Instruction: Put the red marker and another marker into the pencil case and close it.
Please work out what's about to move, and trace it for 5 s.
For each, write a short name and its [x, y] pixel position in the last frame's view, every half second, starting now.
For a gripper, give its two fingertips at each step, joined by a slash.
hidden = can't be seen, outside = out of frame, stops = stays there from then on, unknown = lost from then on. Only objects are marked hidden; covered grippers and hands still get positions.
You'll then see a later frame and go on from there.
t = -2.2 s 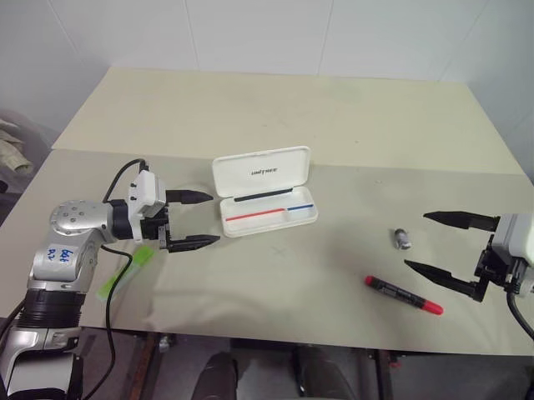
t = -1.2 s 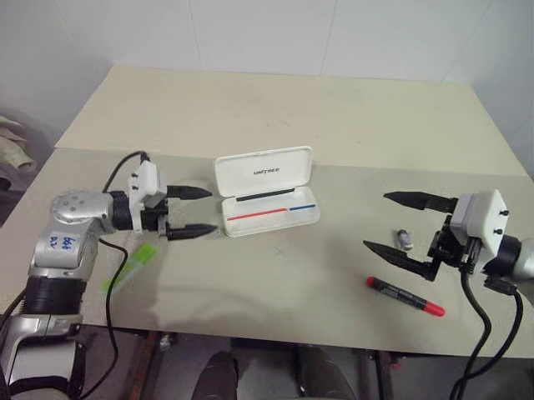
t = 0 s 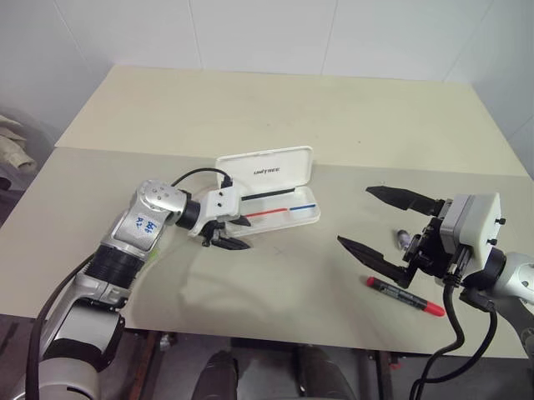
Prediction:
white pencil case: [266, 192] [266, 193] [267, 193] [282, 211] [285, 220] [283, 225] stops
left gripper: [251, 225]/[251, 247] [241, 225]/[239, 244] [238, 227]/[238, 236] [245, 244]/[244, 252] [246, 251]/[243, 262] [244, 255]/[240, 269] [247, 248]/[239, 274] [248, 235]/[236, 273] [249, 222]/[234, 272] [245, 208]/[229, 259] [231, 212]/[217, 260]
right gripper: [365, 189]/[337, 237] [369, 187]/[338, 233] [370, 184]/[338, 230] [371, 184]/[340, 229] [369, 184]/[339, 229] [367, 185]/[336, 230] [368, 189]/[339, 234] [373, 202]/[349, 246] [379, 215]/[359, 258] [432, 272]/[418, 314] [428, 287]/[417, 327]

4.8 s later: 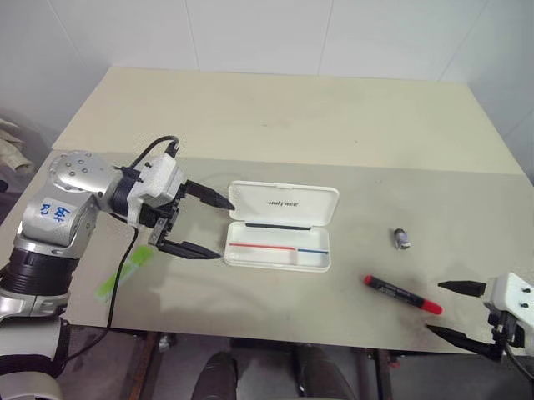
red and black marker: [404, 295] [404, 295] [395, 298] [395, 274] [347, 239] [308, 230] [280, 228] [274, 229] [274, 232] [272, 227] [272, 227]
left gripper: [235, 208]/[222, 257] [224, 218]/[210, 264] [225, 220]/[212, 266] [218, 217]/[207, 261] [200, 218]/[192, 261] [193, 222]/[186, 263] [191, 222]/[186, 264] [194, 222]/[190, 264] [197, 221]/[193, 263] [202, 218]/[198, 260] [204, 217]/[199, 258]
right gripper: [437, 284]/[426, 325] [415, 292]/[405, 331] [402, 296]/[397, 311] [400, 273]/[395, 284] [353, 236]/[349, 249] [314, 226]/[312, 239] [287, 224]/[285, 236] [280, 223]/[278, 236] [278, 223]/[276, 237] [271, 202]/[267, 242] [264, 202]/[259, 245]

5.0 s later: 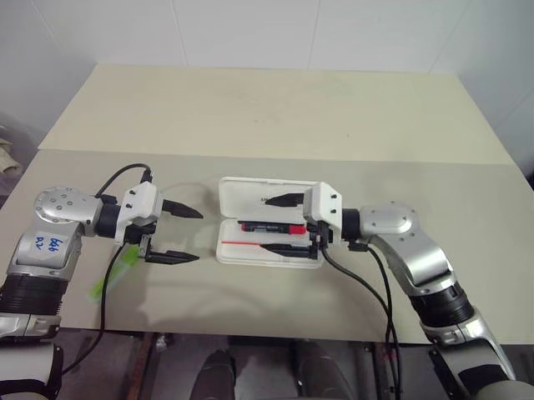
green highlighter: [117, 273] [117, 273] [120, 271] [121, 271] [121, 271] [124, 271] [128, 270] [133, 269] [153, 258] [183, 243] [216, 243]
left gripper: [204, 217]/[199, 258] [178, 228]/[183, 267] [104, 253]/[131, 279] [89, 266]/[120, 287] [108, 256]/[138, 277] [113, 256]/[140, 277] [125, 261]/[144, 276] [132, 263]/[146, 273] [153, 251]/[163, 262] [186, 235]/[191, 251] [220, 235]/[221, 252]
right gripper: [264, 202]/[259, 245] [300, 207]/[292, 252] [302, 227]/[307, 280] [300, 233]/[311, 289] [318, 227]/[327, 281] [342, 242]/[351, 296] [340, 226]/[346, 281] [337, 223]/[341, 277] [336, 224]/[339, 277] [338, 227]/[339, 278] [345, 232]/[342, 283]

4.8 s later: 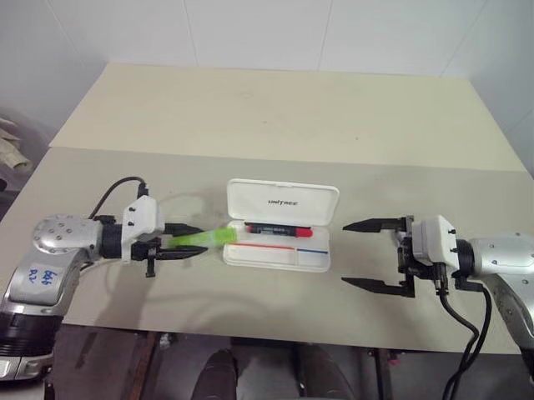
green highlighter: [203, 240] [237, 248] [258, 252] stops
left gripper: [205, 232]/[209, 248] [242, 240]/[240, 258] [261, 243]/[260, 261] [264, 242]/[264, 260] [266, 242]/[267, 259] [267, 240]/[266, 259] [268, 231]/[267, 265] [268, 221]/[266, 264] [250, 205]/[253, 248] [233, 196]/[239, 239] [229, 193]/[234, 236]
right gripper: [342, 228]/[341, 278] [350, 238]/[343, 289] [353, 247]/[341, 298] [355, 243]/[341, 293] [355, 242]/[339, 292] [352, 243]/[336, 292] [348, 242]/[333, 291] [361, 219]/[336, 259] [388, 211]/[354, 231] [414, 216]/[376, 224] [412, 220]/[383, 224]

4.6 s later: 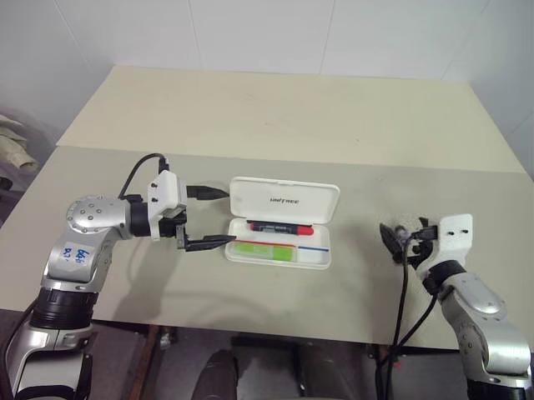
small grey-purple eraser: [401, 236] [401, 235] [401, 234] [401, 233] [402, 233] [400, 230] [396, 227] [392, 223] [353, 229] [330, 239] [322, 248]
right gripper: [419, 217]/[380, 223] [410, 220]/[384, 224] [401, 223]/[387, 225] [397, 224]/[388, 225] [402, 224]/[386, 227] [405, 222]/[385, 227] [398, 219]/[384, 224] [392, 217]/[383, 221] [350, 223]/[344, 234] [328, 232]/[322, 244] [320, 241]/[315, 253]

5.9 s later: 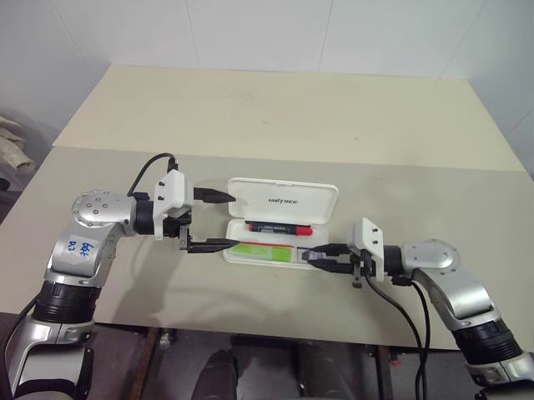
white pencil case: [281, 223] [281, 223] [281, 223] [281, 223] [281, 223] [281, 223] [282, 226] [282, 229] [281, 236] [280, 242] [280, 242]
left gripper: [236, 200]/[240, 242] [236, 203]/[240, 239] [237, 208]/[239, 236] [238, 216]/[239, 226] [229, 151]/[231, 155] [226, 156]/[228, 159] [233, 172]/[234, 175] [241, 185]/[243, 189] [245, 208]/[246, 212] [251, 230]/[251, 234] [264, 234]/[264, 238]
right gripper: [310, 248]/[307, 262] [324, 238]/[317, 262] [343, 226]/[331, 259] [357, 219]/[342, 258] [358, 221]/[343, 259] [358, 218]/[342, 257] [364, 217]/[346, 255] [372, 217]/[351, 254] [370, 218]/[347, 254] [365, 218]/[342, 253] [365, 220]/[340, 253]

